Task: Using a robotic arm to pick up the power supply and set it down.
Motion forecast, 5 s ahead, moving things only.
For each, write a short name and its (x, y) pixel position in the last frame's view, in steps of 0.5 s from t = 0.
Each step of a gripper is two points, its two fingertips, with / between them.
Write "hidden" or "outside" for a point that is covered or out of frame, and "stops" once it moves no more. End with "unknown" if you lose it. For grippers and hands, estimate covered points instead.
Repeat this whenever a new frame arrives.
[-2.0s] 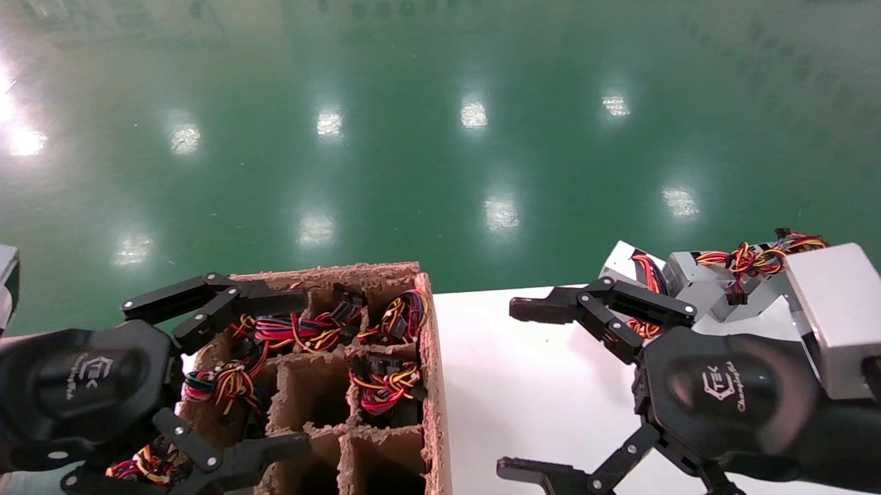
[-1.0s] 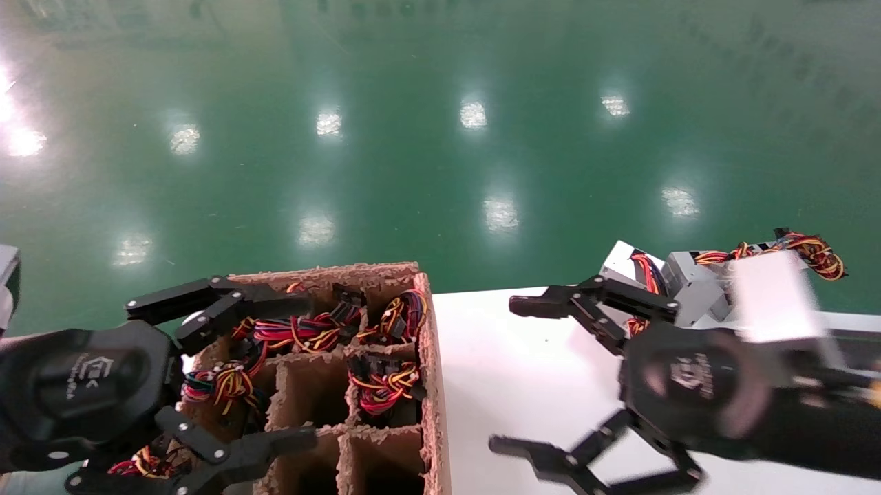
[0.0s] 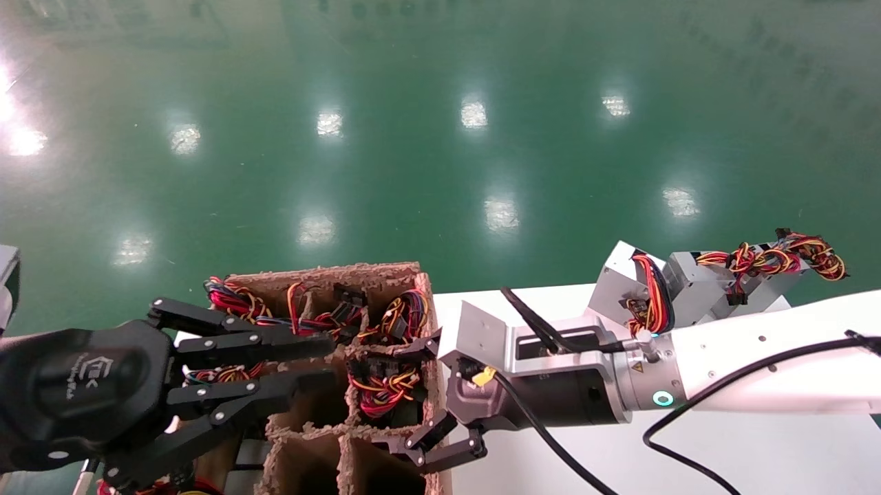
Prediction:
grey power supply with coloured cables: (387, 395) (387, 395) (391, 395) (392, 388) (398, 329) (421, 204) (507, 118) (578, 199) (577, 255) (580, 253) (583, 251)
robot's right gripper: (394, 459)/(407, 385) (391, 436)/(402, 384) (397, 417)/(402, 394) (391, 398)/(395, 382) (386, 347)/(391, 333) (422, 175)/(428, 164) outside (606, 116)/(611, 116) (594, 174)/(600, 176) (591, 183)/(597, 185) (603, 196)/(609, 198)

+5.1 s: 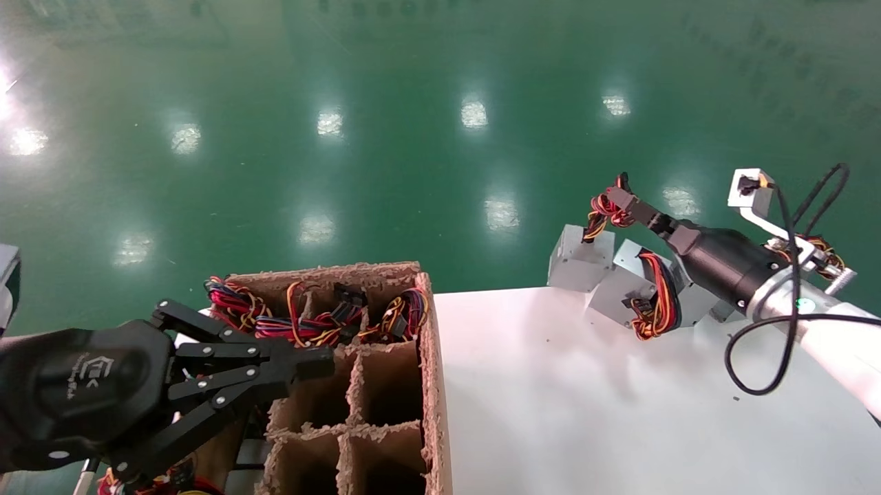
grey power supply with coloured cables: (584, 250) (582, 267) (589, 274) (595, 279) stops
robot's right gripper: (604, 198)/(610, 200) (616, 210)/(622, 212) (628, 217)/(634, 219) (626, 216)/(632, 218) (632, 220)/(638, 223) (630, 225)/(636, 228) (630, 229)/(637, 231) (636, 232)/(649, 236) (651, 222)/(676, 228) (653, 182)/(686, 180) (628, 180)/(661, 163)

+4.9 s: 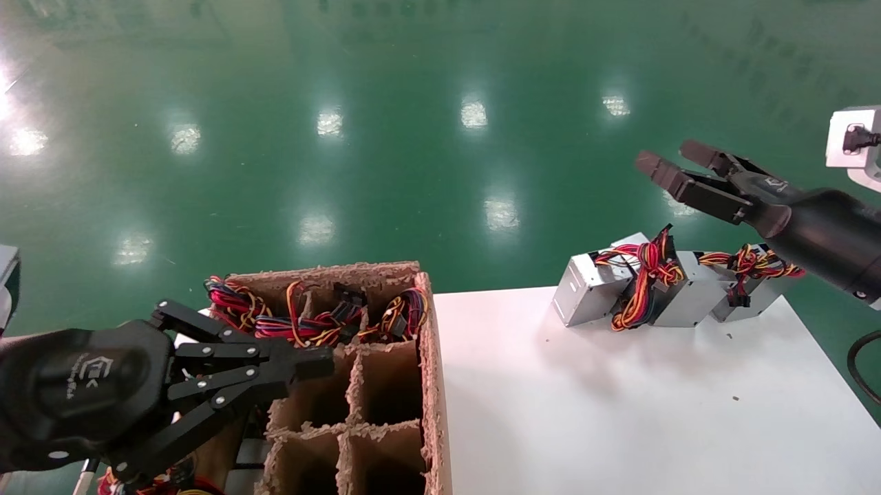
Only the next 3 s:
robot's left gripper: (287, 383)/(286, 377) (287, 385)/(286, 374) (284, 404)/(283, 358) (272, 435)/(271, 337) (262, 452)/(262, 328) stops
robot's right gripper: (635, 178)/(668, 164) (598, 206)/(627, 172) (553, 294)/(573, 228) (520, 467)/(522, 344) outside/(515, 373) outside/(517, 362) (518, 491)/(518, 360)

